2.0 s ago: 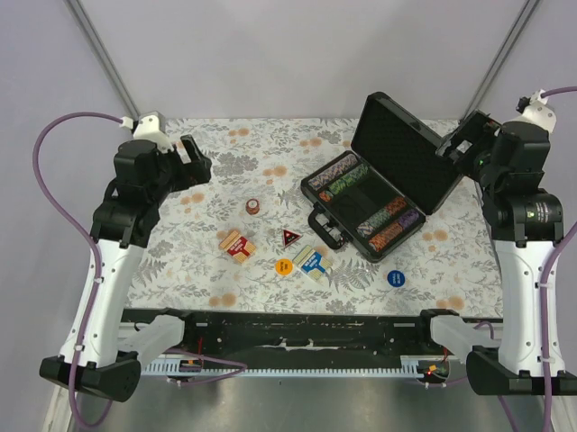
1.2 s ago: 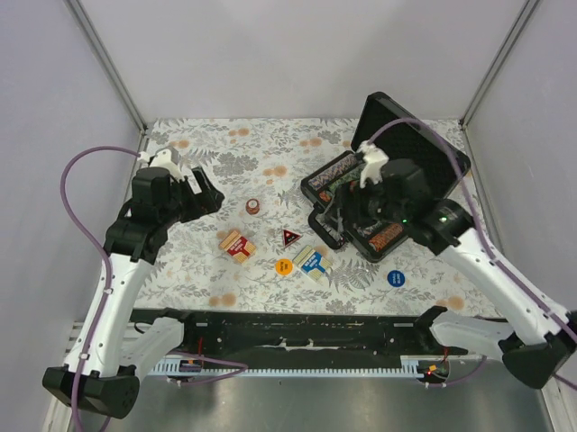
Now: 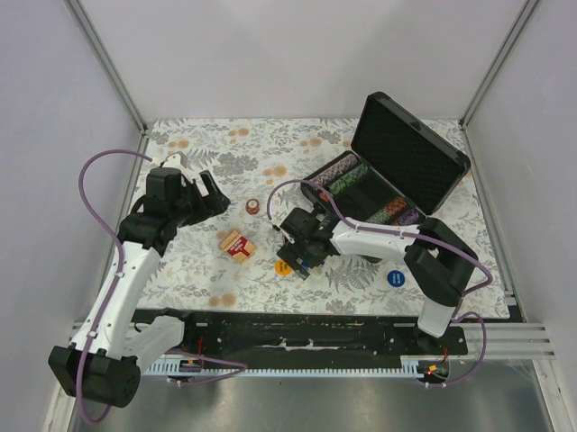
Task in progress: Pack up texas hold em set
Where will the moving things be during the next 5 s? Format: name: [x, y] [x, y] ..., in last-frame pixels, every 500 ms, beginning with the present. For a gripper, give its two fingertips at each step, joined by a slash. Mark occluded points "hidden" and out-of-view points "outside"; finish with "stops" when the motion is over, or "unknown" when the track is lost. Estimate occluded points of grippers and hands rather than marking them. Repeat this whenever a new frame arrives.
blue card deck: [312, 262] [312, 258] [313, 255] [312, 247] [333, 208] [344, 200] [349, 208] stops
robot's right gripper: [303, 272]/[321, 250] [298, 262]/[314, 238] [298, 264]/[310, 242] [298, 258]/[309, 241] [316, 194]/[333, 180] [329, 194]/[346, 182] [335, 204]/[352, 193] [335, 208]/[355, 195] [332, 190]/[350, 181] [335, 198]/[348, 194] [328, 195]/[351, 188]

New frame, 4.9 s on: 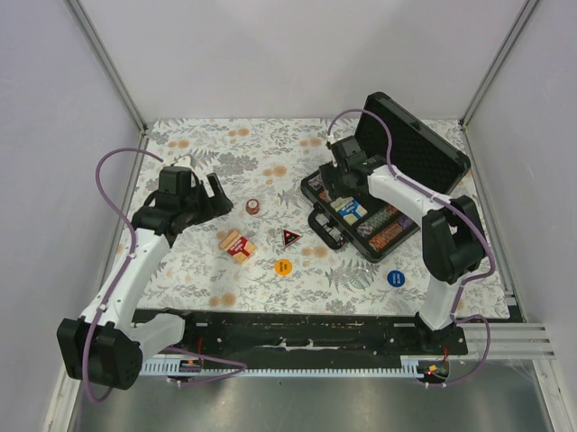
red card deck: [237, 247] [237, 247] [237, 247] [237, 247] [241, 242] [270, 202] [343, 180] [364, 183] [375, 185] stops
robot's left gripper: [205, 214]/[231, 204] [186, 221]/[213, 209] [153, 239]/[182, 223] [150, 245]/[178, 228] [147, 246]/[175, 228] [149, 238]/[177, 220] [158, 227]/[185, 210] [164, 220]/[191, 203] [171, 214]/[197, 198] stops
robot's right gripper: [330, 197]/[352, 190] [259, 225]/[281, 206] [229, 251]/[249, 230] [220, 254]/[238, 234] [225, 250]/[238, 235] [251, 187]/[268, 172] [328, 177]/[345, 165] [359, 174]/[376, 164] [357, 174]/[374, 165] [359, 180]/[375, 171] [360, 185]/[376, 175]

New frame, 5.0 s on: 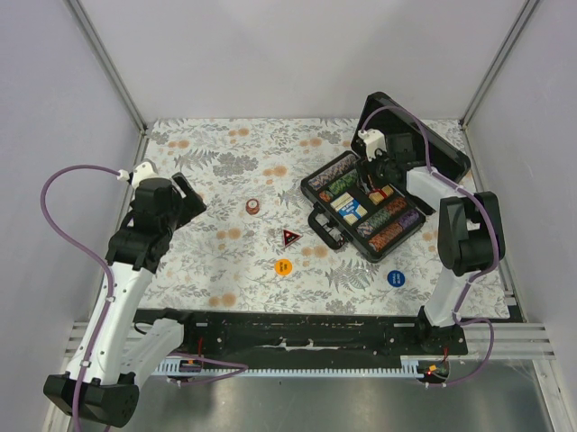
robot's left gripper: [172, 214]/[198, 197] [171, 213]/[198, 197] [170, 214]/[196, 197] [172, 215]/[198, 199] [174, 217]/[199, 201] [174, 218]/[200, 202] [175, 221]/[200, 205] [181, 223]/[206, 208] [196, 234]/[221, 221] [199, 245]/[223, 233] [198, 243]/[222, 232]
robot's right gripper: [360, 185]/[376, 175] [360, 186]/[378, 175] [360, 172]/[379, 163] [360, 175]/[374, 169] [365, 175]/[379, 170] [363, 178]/[378, 174] [362, 180]/[377, 177] [366, 178]/[389, 178] [328, 238]/[353, 234] [281, 246]/[308, 237] [279, 242]/[305, 235]

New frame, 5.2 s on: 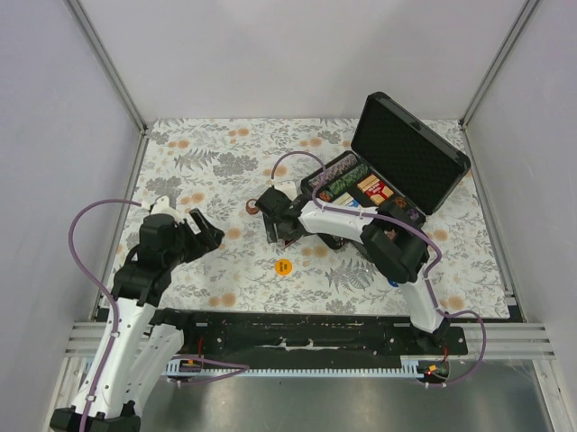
red and black triangular marker: [289, 238] [289, 238] [289, 238] [288, 238] [292, 235] [316, 217] [357, 190] [372, 188] stops
robot's right gripper: [279, 236]/[304, 231] [280, 234]/[304, 230] [281, 236]/[304, 232] [281, 238]/[301, 235] [287, 241]/[306, 236] [304, 210]/[324, 207] [354, 188]/[374, 182] [365, 190]/[381, 180] [369, 192]/[384, 180] [366, 190]/[386, 175] [327, 201]/[349, 186]

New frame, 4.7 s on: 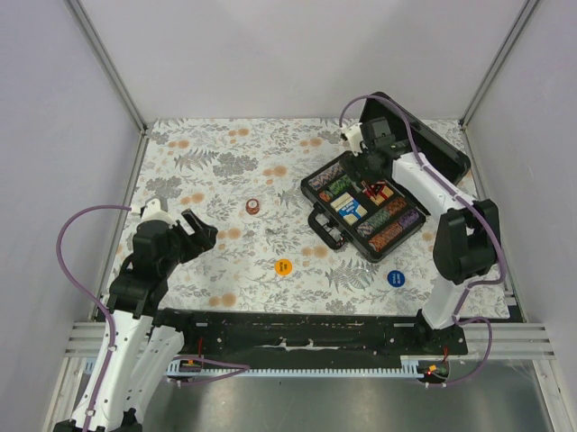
clear dealer button: [345, 274] [345, 274] [345, 274] [345, 274] [345, 274] [344, 273] [336, 237] [340, 214] [343, 208] stops
robot's right gripper: [356, 186]/[378, 172] [315, 226]/[339, 215] [313, 245]/[340, 239] [344, 264]/[374, 269] [345, 271]/[372, 278] [345, 270]/[365, 275] [329, 230]/[351, 234] [337, 206]/[357, 208] [338, 204]/[358, 206] [335, 199]/[361, 201] [361, 203]/[391, 208]

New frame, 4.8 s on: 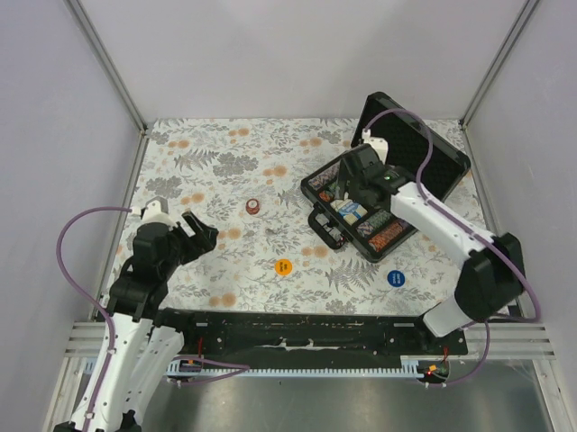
blue small blind button: [396, 278] [396, 278] [396, 278] [394, 277] [390, 275] [389, 275] [389, 276] [388, 276] [387, 275] [389, 268] [387, 239]
robot's right gripper: [344, 193]/[374, 196] [384, 251]/[414, 262] [386, 266]/[409, 279] [386, 267]/[404, 279] [383, 267]/[402, 279] [381, 270]/[397, 279] [380, 271]/[399, 281] [379, 271]/[396, 283] [379, 272]/[392, 281] [382, 267]/[396, 276] [385, 238]/[400, 246]

